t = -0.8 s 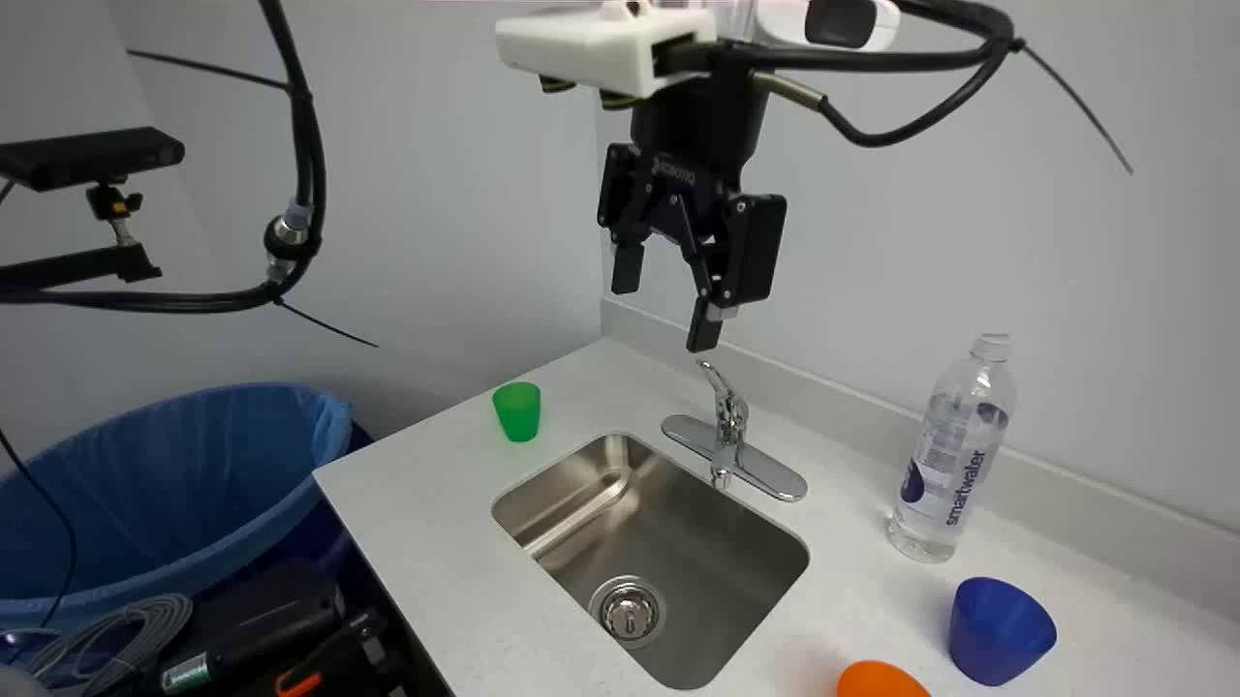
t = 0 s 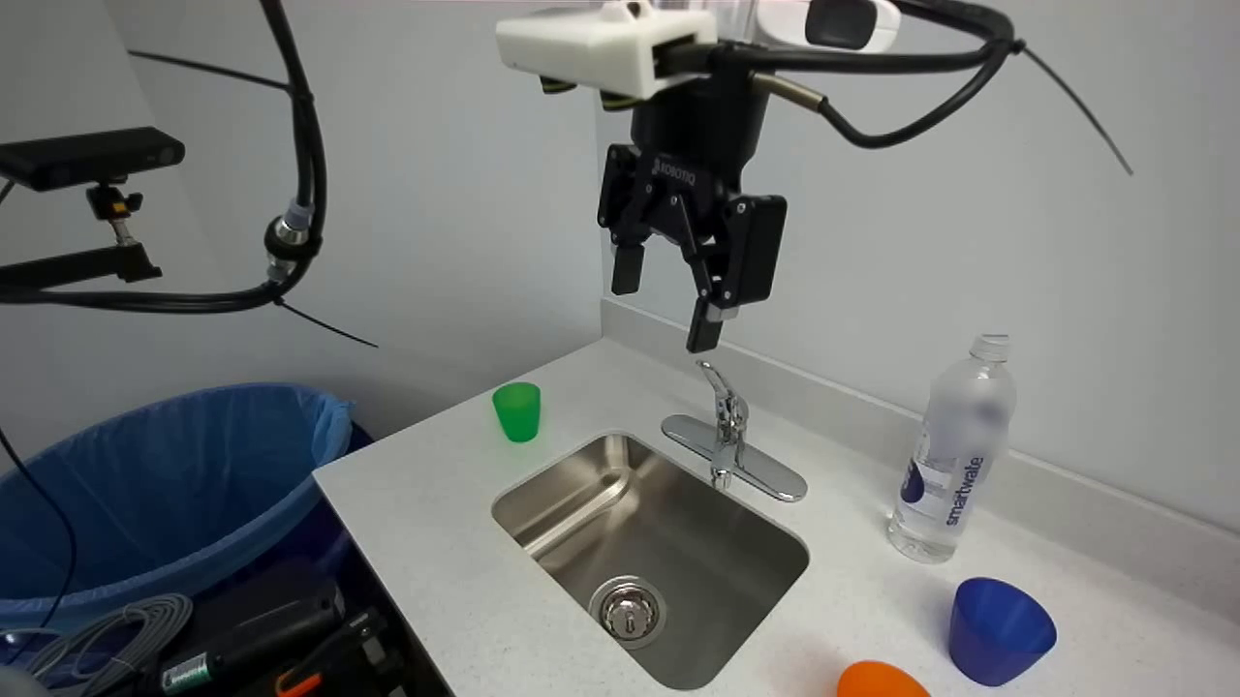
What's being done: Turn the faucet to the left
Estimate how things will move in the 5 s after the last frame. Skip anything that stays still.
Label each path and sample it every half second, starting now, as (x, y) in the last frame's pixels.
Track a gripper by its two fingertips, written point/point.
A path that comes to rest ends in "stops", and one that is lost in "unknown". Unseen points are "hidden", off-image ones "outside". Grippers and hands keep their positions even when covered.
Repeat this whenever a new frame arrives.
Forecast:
gripper: (702, 349)/(630, 297) (702, 349)/(630, 297) (701, 348)/(629, 297) (702, 365)/(632, 313) (726, 388)/(657, 339) (767, 412)/(699, 367) (795, 432)/(727, 390) (788, 474)/(724, 434) (787, 476)/(724, 436) (785, 477)/(723, 437) (795, 492)/(738, 452)

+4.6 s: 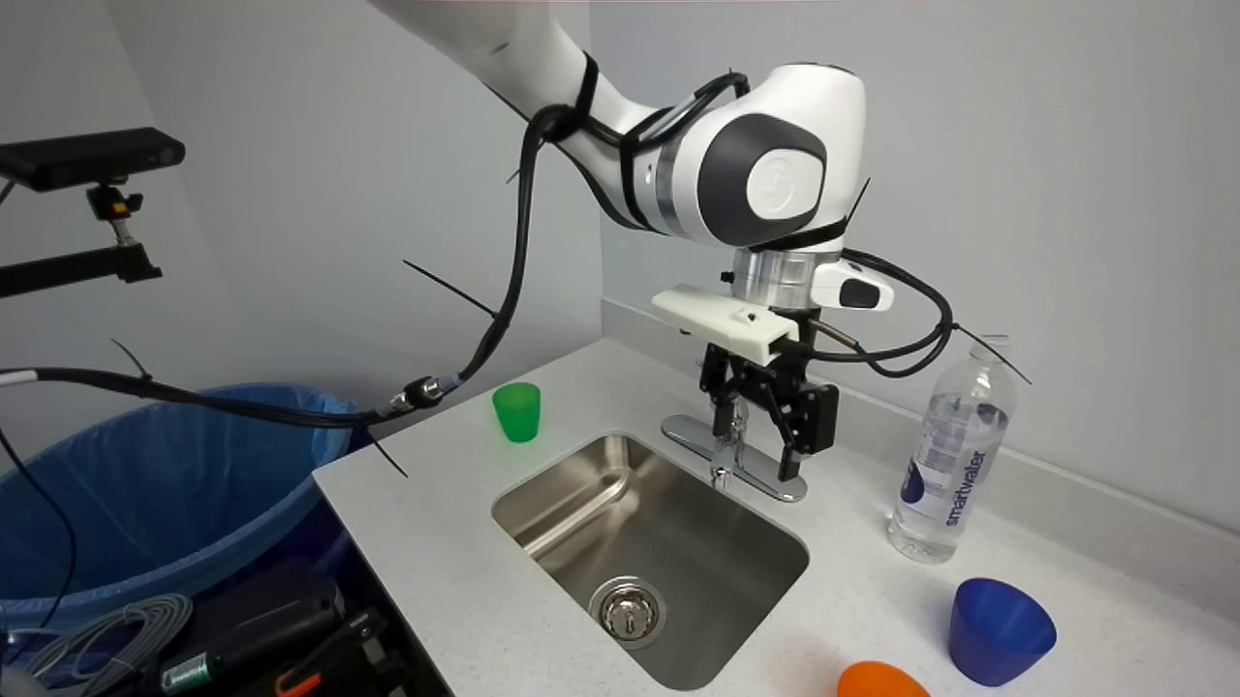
chrome faucet spout: (725, 451) (725, 451) (725, 451) (725, 451) (723, 451) (718, 451) (706, 449) (690, 442) (677, 434) (668, 426) (665, 423)
gripper: (787, 478)/(725, 438) (798, 495)/(743, 455) (816, 508)/(764, 468) (802, 513)/(770, 488) (760, 483)/(758, 482) (737, 468)/(736, 468) (719, 460)/(718, 460) (689, 448)/(688, 448) (672, 439)/(672, 439) (656, 425)/(655, 425) (649, 411)/(648, 410)

